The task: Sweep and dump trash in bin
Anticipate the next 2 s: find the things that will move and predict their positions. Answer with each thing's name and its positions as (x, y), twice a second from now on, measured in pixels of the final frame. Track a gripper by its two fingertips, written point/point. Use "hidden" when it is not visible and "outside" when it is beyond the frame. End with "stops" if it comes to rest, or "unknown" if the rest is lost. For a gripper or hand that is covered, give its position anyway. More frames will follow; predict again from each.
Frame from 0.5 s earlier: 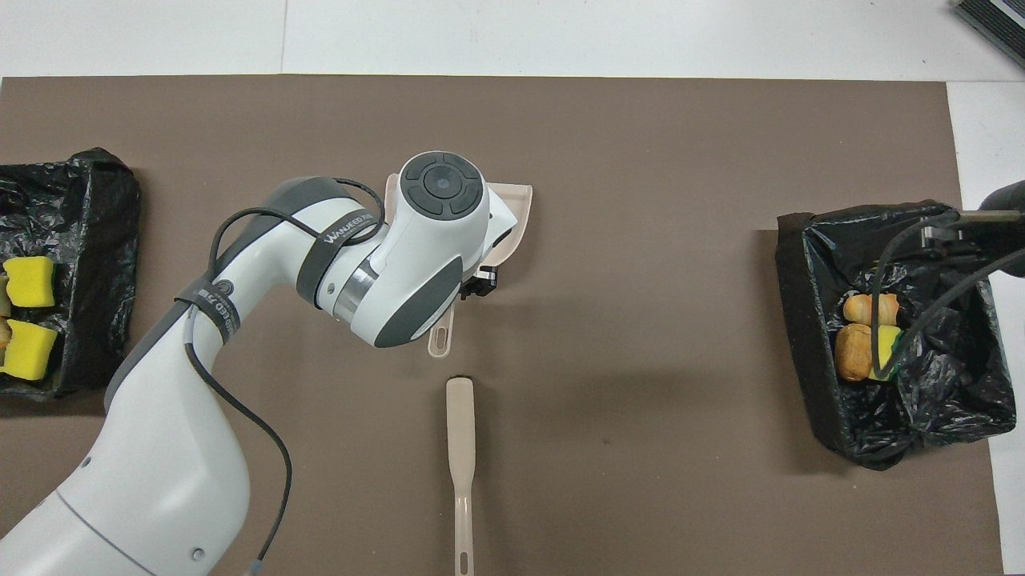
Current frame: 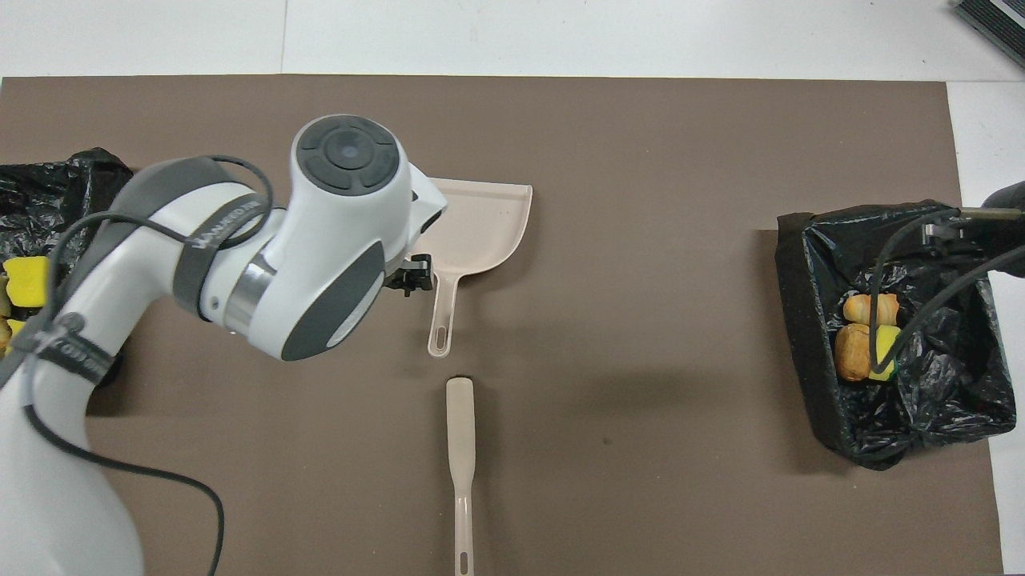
robot's left gripper: (401, 287)/(331, 285) (250, 306)/(168, 306) (127, 295)/(35, 289) (50, 295)/outside (44, 283)/outside

